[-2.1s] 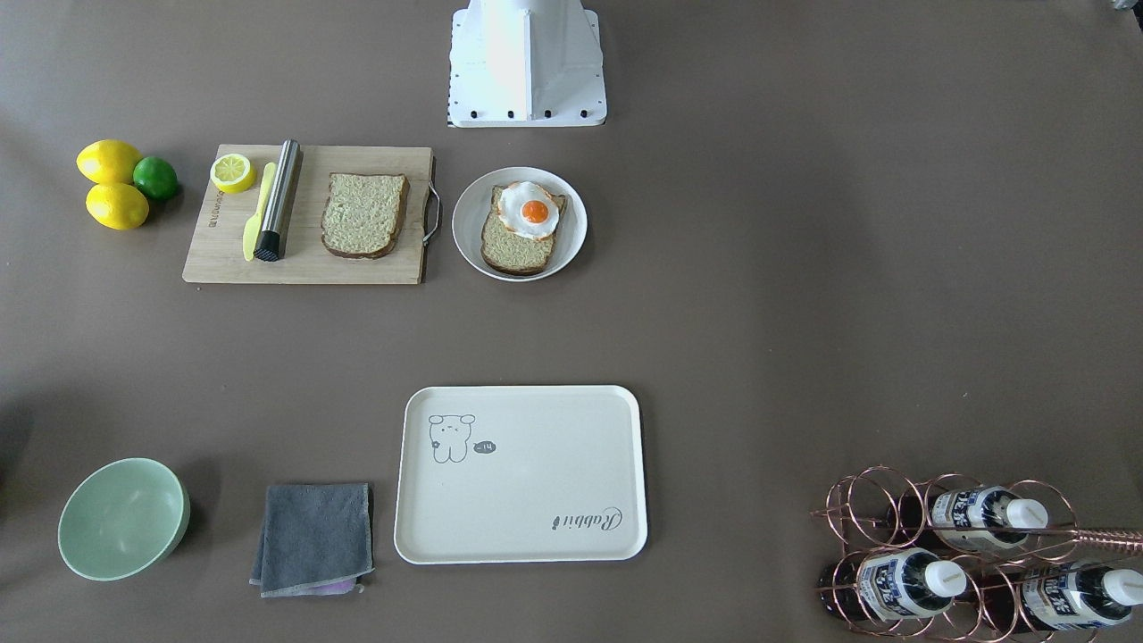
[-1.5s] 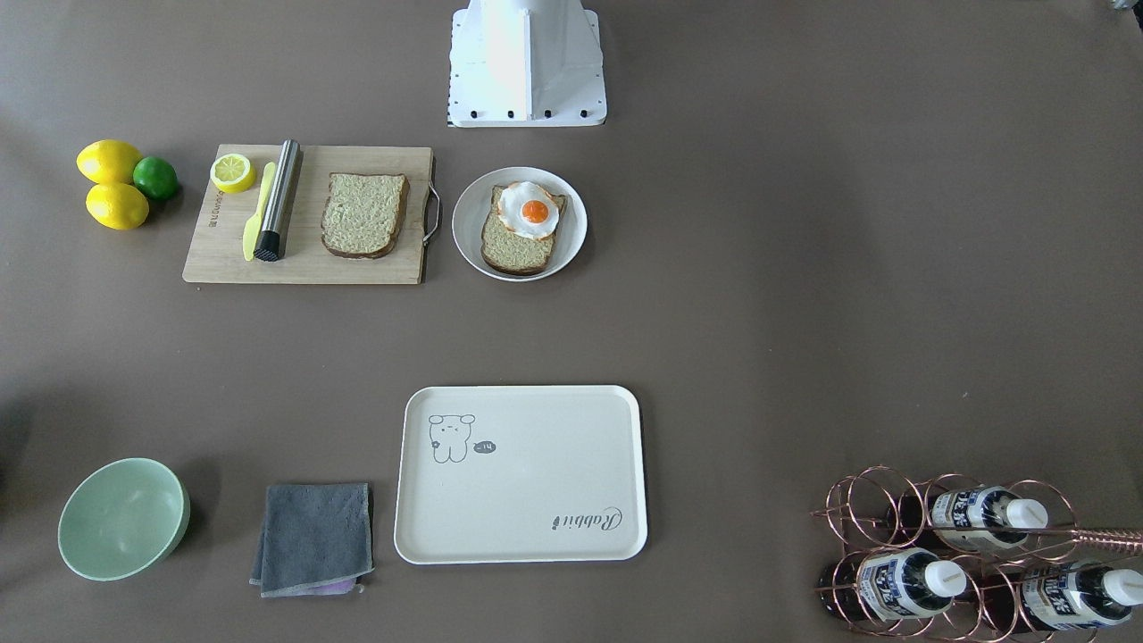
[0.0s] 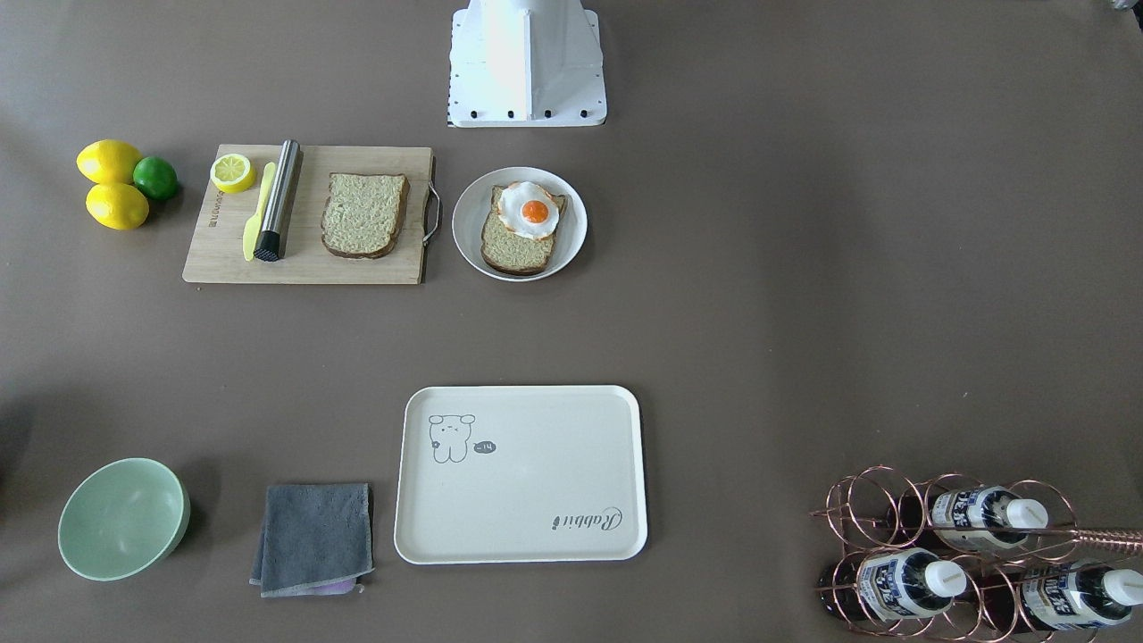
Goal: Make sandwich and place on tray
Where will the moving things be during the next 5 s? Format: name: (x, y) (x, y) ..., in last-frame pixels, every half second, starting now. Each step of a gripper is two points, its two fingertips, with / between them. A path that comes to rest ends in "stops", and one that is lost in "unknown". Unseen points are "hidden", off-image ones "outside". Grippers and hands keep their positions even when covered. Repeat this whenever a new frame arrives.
robot's left gripper: outside outside outside outside outside outside outside outside outside outside/(1071, 281) (1016, 335)/(938, 300)
robot's right gripper: outside outside outside outside outside outside outside outside outside outside (90, 306)/(9, 314)

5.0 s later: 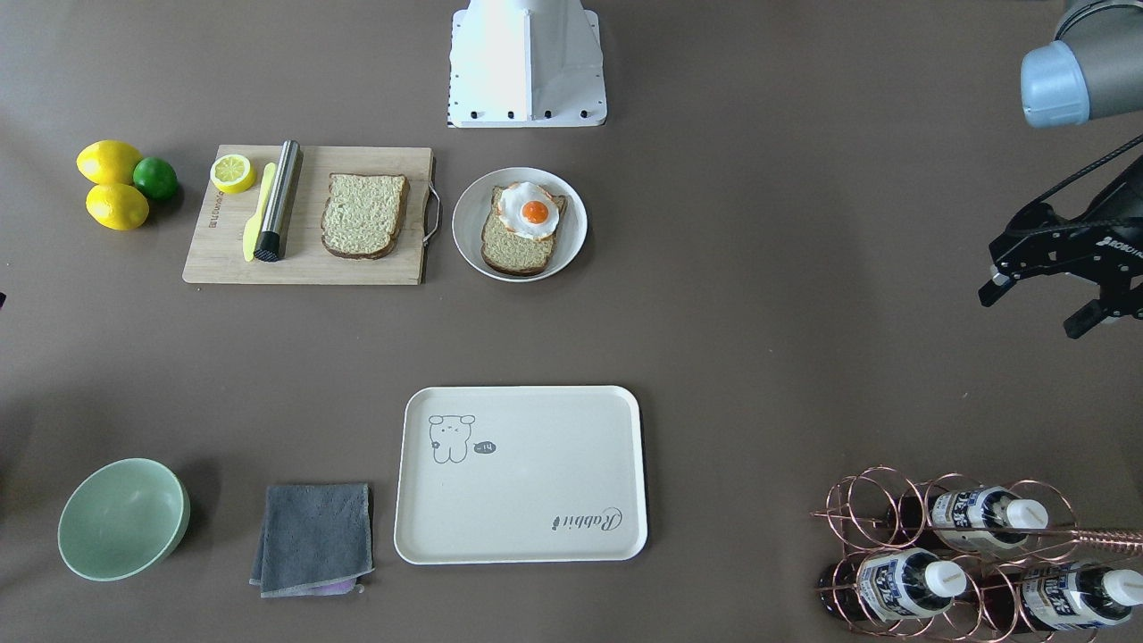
robot's left gripper: (1008, 336)/(930, 300) (977, 347)/(903, 311) (961, 326)/(892, 295) (851, 323)/(787, 295) (837, 326)/(772, 300) (838, 325)/(773, 299) (840, 326)/(775, 299) (842, 322)/(776, 296) stops
robot's right gripper: (105, 305)/(24, 313) (284, 272)/(206, 283) (340, 251)/(273, 266) (312, 251)/(251, 262) (345, 236)/(290, 245) (366, 219)/(312, 229) (366, 211)/(314, 219) (355, 206)/(313, 215) (361, 204)/(319, 212) (356, 206)/(324, 213) (348, 209)/(342, 211)

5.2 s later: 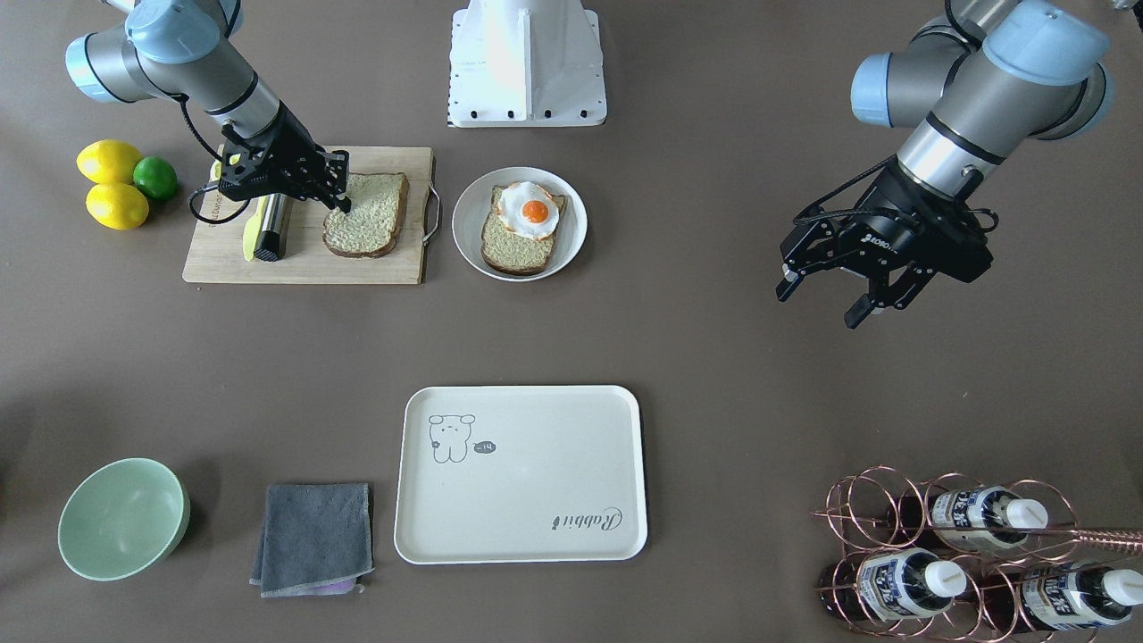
plain bread slice: (364, 214) (371, 208) (424, 206) (480, 206) (512, 210) (523, 218) stops
robot's left gripper: (849, 324)/(787, 299) (852, 325)/(791, 301) (854, 325)/(790, 299) (854, 326)/(790, 300) (854, 326)/(789, 300) (857, 324)/(792, 298) (856, 323)/(792, 297) (856, 323)/(791, 297) (815, 317)/(752, 292) (692, 288)/(632, 265) (631, 254)/(576, 233)
robot's right gripper: (350, 206)/(344, 208) (348, 200)/(342, 202) (403, 205)/(400, 207) (463, 200)/(459, 202) (496, 210)/(492, 212) (501, 210)/(497, 212) (506, 210)/(488, 216) (511, 191)/(463, 210) (455, 218)/(401, 230) (290, 285)/(229, 288) (110, 287)/(41, 293)

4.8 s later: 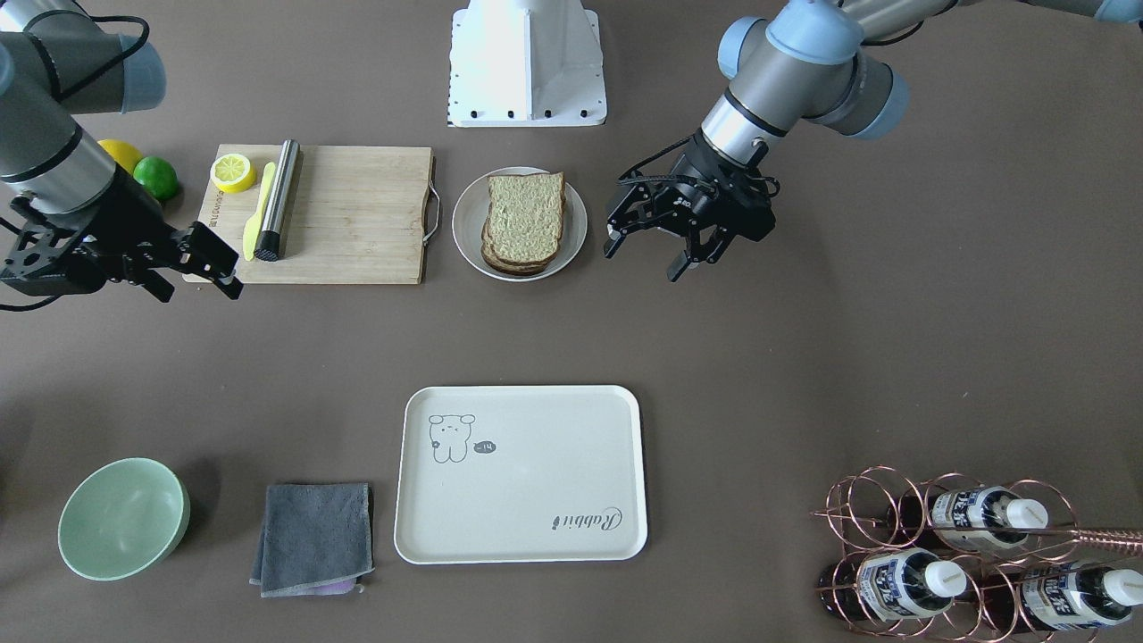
robot's left gripper: (651, 269)/(594, 247) (606, 237)/(556, 217) (595, 231)/(565, 218) (598, 244)/(577, 235) (596, 248)/(575, 239) (593, 244)/(571, 235) (587, 239)/(570, 232) (578, 235)/(576, 234) (579, 238)/(578, 238) (582, 237)/(580, 237) (560, 239)/(558, 239)
robot's right gripper: (184, 295)/(118, 299) (48, 277)/outside (25, 276)/outside stops

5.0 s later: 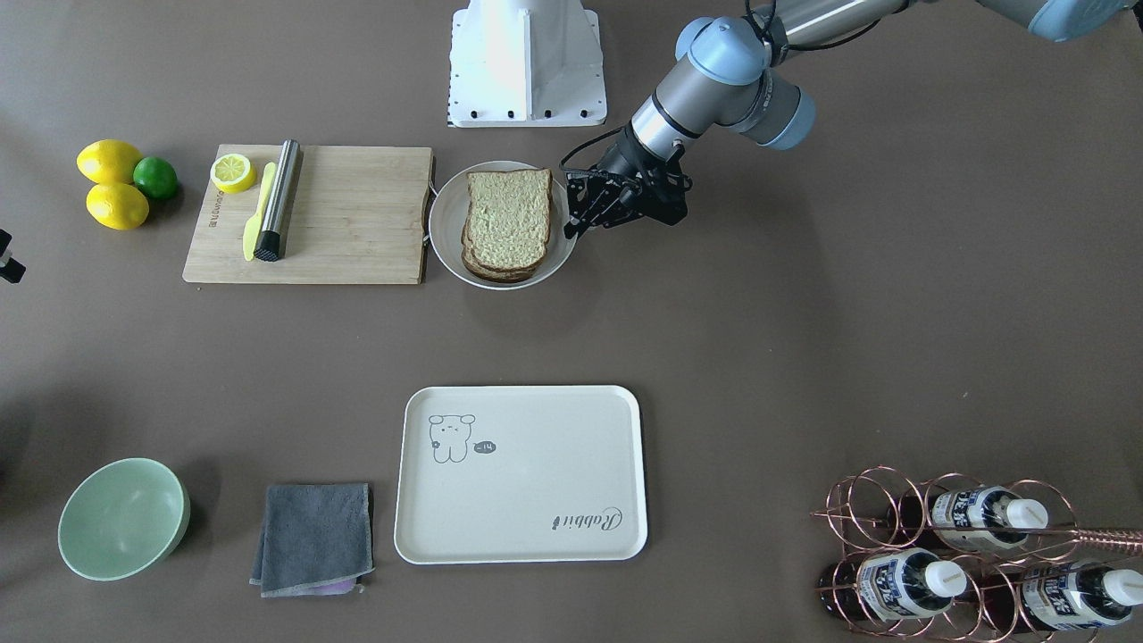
plain bread slice: (507, 220) (497, 252) (487, 285) (495, 367) (503, 420) (509, 442) (515, 461) stops
round white plate: (502, 225) (492, 259) (482, 292) (490, 377) (499, 430) (506, 452) (513, 470) stops
bread slice with fried egg: (505, 232) (496, 265) (487, 298) (495, 380) (504, 431) (510, 452) (516, 470) stops
robot's left gripper: (559, 240)/(557, 239) (553, 259)/(552, 259) (562, 319)/(560, 319) (567, 389)/(565, 389) (570, 422)/(568, 423) (575, 432)/(573, 433) (582, 433)/(574, 436) (614, 432)/(566, 449) (656, 436)/(603, 454) (760, 398)/(700, 396) (913, 383)/(841, 367)
robot's right gripper: (17, 280)/outside (16, 280)/outside (8, 281)/outside (0, 283)/outside outside outside outside outside outside outside outside

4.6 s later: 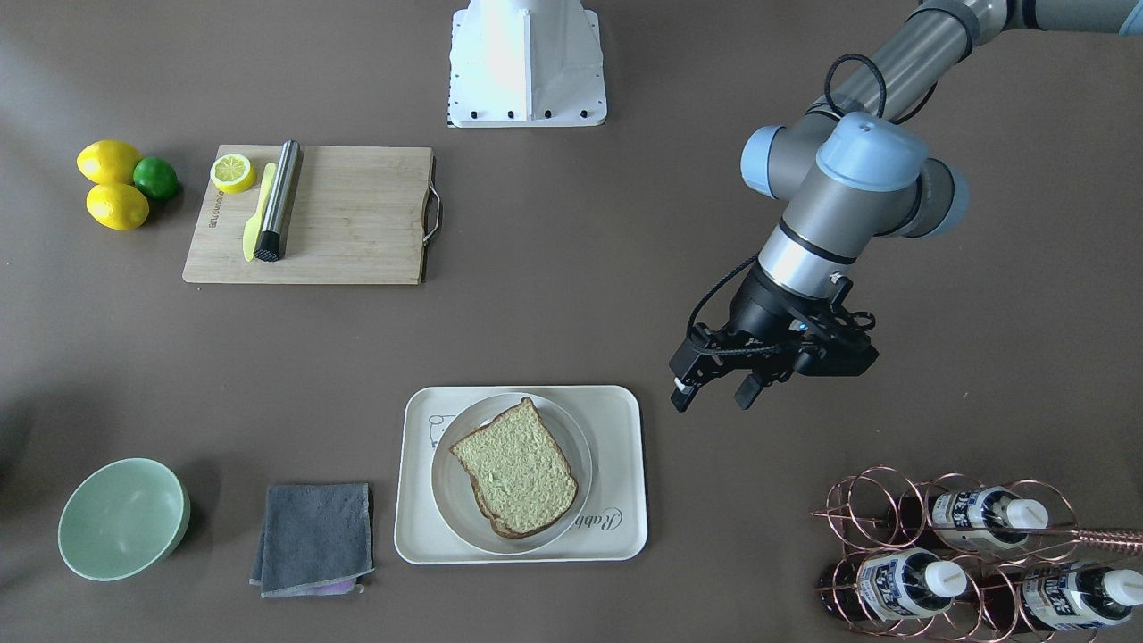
robot's left gripper: (805, 388)/(742, 381) (937, 384)/(863, 368) (1083, 389)/(1000, 369) outside outside outside outside outside outside stops

